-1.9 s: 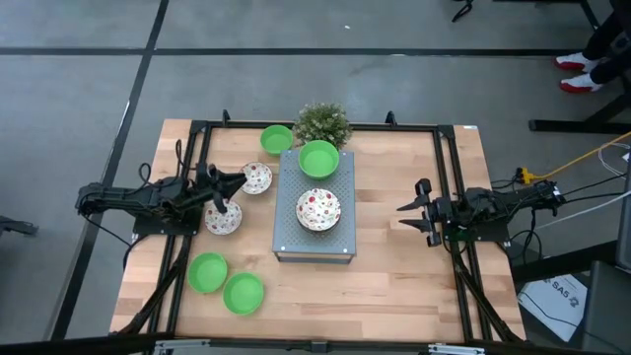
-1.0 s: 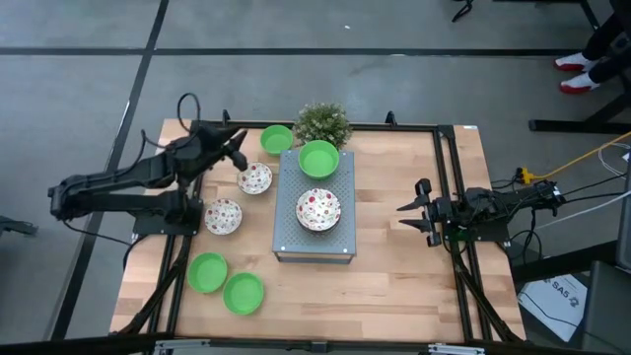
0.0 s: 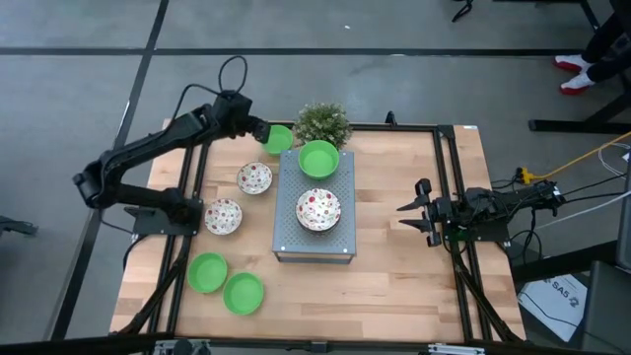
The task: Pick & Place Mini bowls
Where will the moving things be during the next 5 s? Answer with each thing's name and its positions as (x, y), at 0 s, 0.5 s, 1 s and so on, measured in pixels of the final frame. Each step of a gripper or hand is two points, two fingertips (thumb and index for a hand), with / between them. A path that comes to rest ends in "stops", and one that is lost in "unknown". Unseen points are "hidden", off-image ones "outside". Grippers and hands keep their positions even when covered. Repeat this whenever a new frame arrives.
green mini bowl: (277, 140) (277, 140) (276, 139) (276, 139) (282, 140) (283, 140) (282, 139) (281, 138) (279, 136) (272, 106) (274, 81)
human hand: outside outside outside (219, 353)/(199, 333) (221, 353)/(200, 333) (225, 353)/(206, 333) (229, 353)/(210, 329) (232, 352)/(211, 324) (235, 352)/(212, 319) (215, 353)/(193, 339) (197, 353)/(175, 351)
robot's left gripper: (256, 118)/(266, 122) (259, 128)/(268, 129) (256, 134)/(265, 134) (261, 138)/(270, 139) (262, 138)/(271, 139) (263, 140)/(272, 141) (267, 142)/(271, 143) (269, 142)/(269, 142) (267, 131)/(268, 131) (256, 101)/(257, 101) (261, 76)/(261, 76)

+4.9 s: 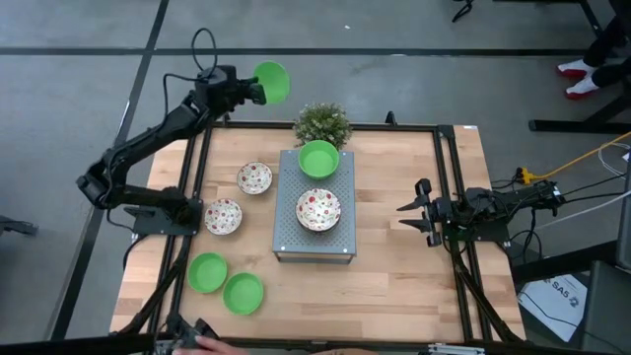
green mini bowl: (271, 82) (283, 79) (306, 85) (317, 109) (319, 129) (320, 145) (317, 149) (315, 153) stops
human hand: (197, 353)/(175, 351) outside (233, 353)/(227, 347) (237, 353)/(236, 341) (256, 353)/(265, 333) (270, 352)/(288, 326) outside outside outside outside outside
robot's left gripper: (257, 78)/(257, 78) (270, 70)/(270, 70) (293, 72)/(293, 72) (308, 102)/(308, 103) (318, 126)/(318, 126) (310, 133)/(310, 133) (304, 138)/(304, 139) (307, 138)/(308, 139) (297, 121)/(301, 127) (269, 116)/(274, 123) (260, 136)/(265, 143)

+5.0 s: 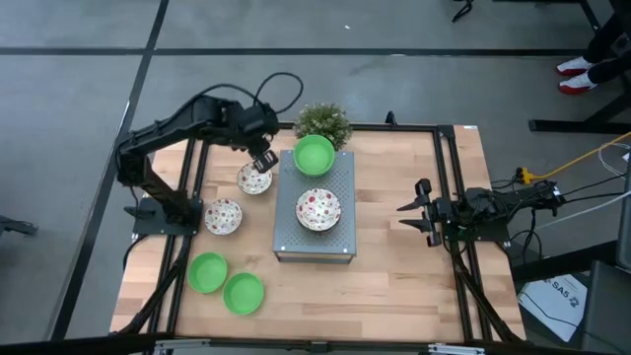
white floral mini bowl: (254, 178) (254, 178) (254, 178) (254, 178) (254, 178) (254, 178) (254, 178) (254, 178) (254, 175) (250, 164) (242, 145)
robot's left gripper: (260, 136)/(265, 143) (250, 164)/(255, 170) (239, 171)/(244, 175) (258, 175)/(260, 181) (257, 185)/(256, 190) (256, 190)/(256, 195) (258, 191)/(257, 196) (259, 189)/(259, 194) (261, 186)/(261, 187) (260, 178)/(260, 178) (253, 155)/(253, 155)

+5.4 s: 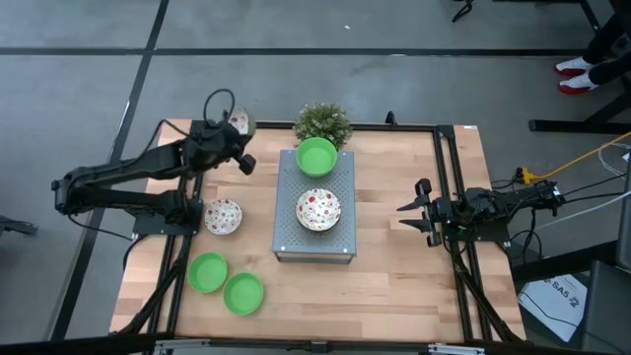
white floral mini bowl: (240, 123) (240, 112) (247, 117) (260, 117) (273, 117) (286, 117) (297, 138) (308, 158) (312, 175) (316, 196) (320, 207)
robot's left gripper: (251, 135)/(251, 135) (250, 126)/(250, 126) (258, 131)/(258, 131) (268, 117)/(268, 117) (281, 117)/(281, 117) (291, 140)/(291, 140) (296, 169)/(296, 170) (310, 175)/(310, 175) (306, 198)/(306, 198) (304, 216)/(304, 216) (307, 219)/(305, 220)

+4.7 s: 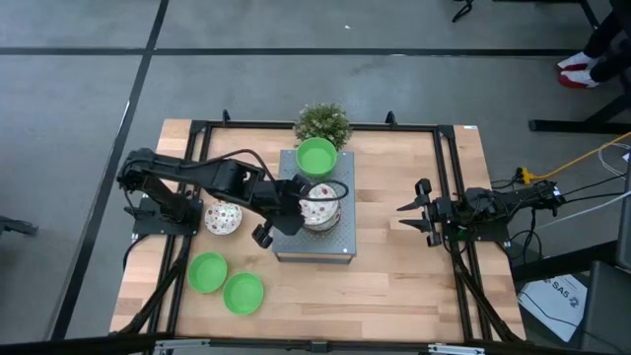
robot's left gripper: (304, 220)/(303, 221) (308, 218)/(306, 219) (310, 214)/(306, 221) (301, 213)/(296, 223) (255, 225)/(252, 235) (216, 251)/(217, 261) (208, 278)/(213, 286) (205, 285)/(207, 293) (203, 291)/(203, 299) (206, 287)/(206, 294) (212, 293)/(212, 293)

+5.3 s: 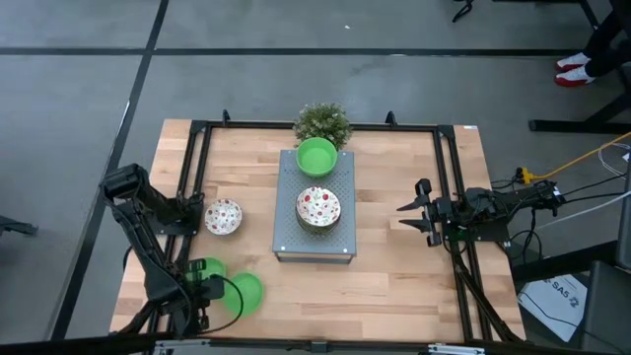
green mini bowl: (206, 276) (209, 261) (215, 241) (224, 200) (233, 157) (260, 125) (295, 117) (302, 130) (310, 142) (314, 150) (315, 154)
robot's left gripper: (210, 296)/(210, 296) (207, 286)/(207, 286) (220, 265)/(220, 265) (225, 222)/(225, 222) (234, 178)/(234, 178) (262, 138)/(262, 138) (299, 138)/(299, 138) (312, 142)/(312, 142) (314, 159)/(314, 160) (315, 163)/(315, 163) (314, 166)/(314, 166)

